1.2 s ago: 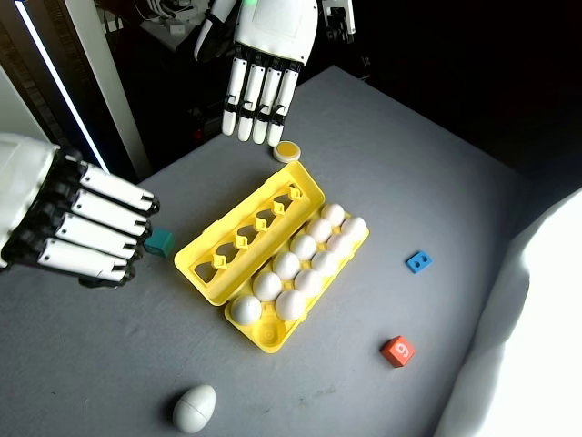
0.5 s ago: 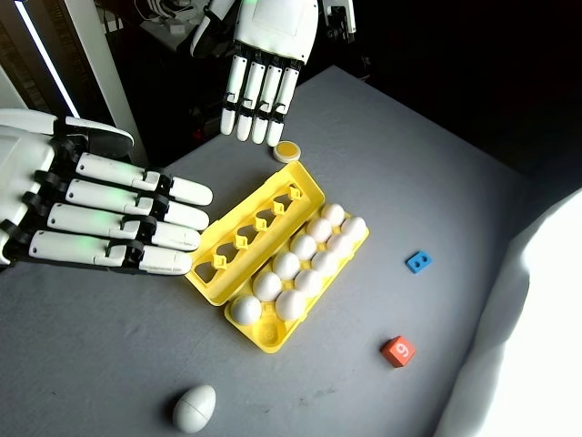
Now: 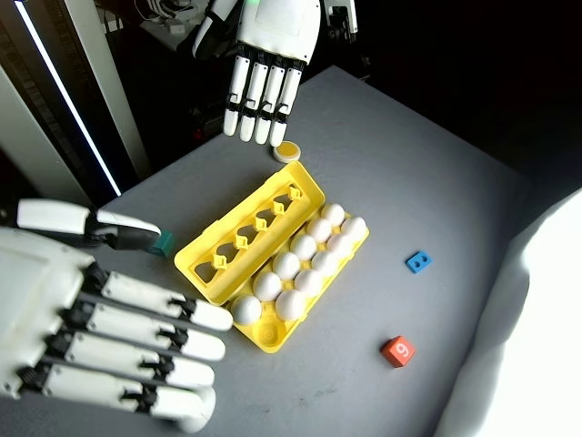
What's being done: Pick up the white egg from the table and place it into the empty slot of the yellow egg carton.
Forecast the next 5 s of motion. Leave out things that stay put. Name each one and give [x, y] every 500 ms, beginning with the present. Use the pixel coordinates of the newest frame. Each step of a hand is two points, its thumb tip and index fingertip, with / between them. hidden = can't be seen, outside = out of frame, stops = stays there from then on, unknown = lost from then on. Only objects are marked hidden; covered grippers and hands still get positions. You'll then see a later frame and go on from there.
white egg: [195, 409] [195, 409] [195, 409] [195, 409] [195, 409] [195, 409] [195, 411] [196, 412] [216, 392] [266, 340] hidden
left robot hand: [159, 236]/[231, 320] [174, 278]/[231, 378] [184, 340]/[239, 426] [186, 353]/[238, 430] [189, 366]/[237, 433] [190, 377]/[235, 433] [191, 384]/[229, 428] [192, 388]/[224, 424] [212, 368]/[246, 401] [260, 317]/[296, 351] [270, 303]/[307, 338]

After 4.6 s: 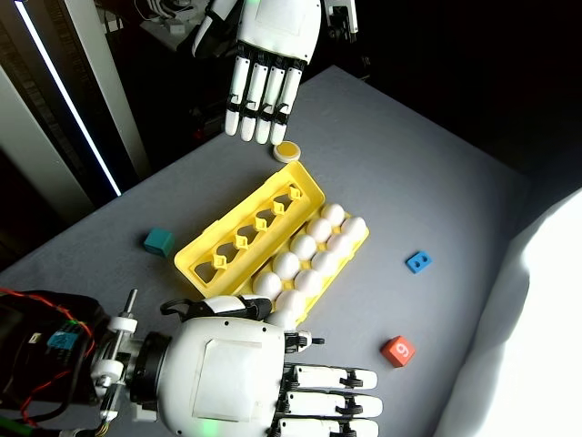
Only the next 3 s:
left robot hand: [270, 307]/[306, 341] [270, 302]/[308, 337] [269, 297]/[310, 333] [269, 291]/[313, 329] [214, 316]/[269, 371] [133, 295]/[146, 370] [120, 269]/[115, 301]

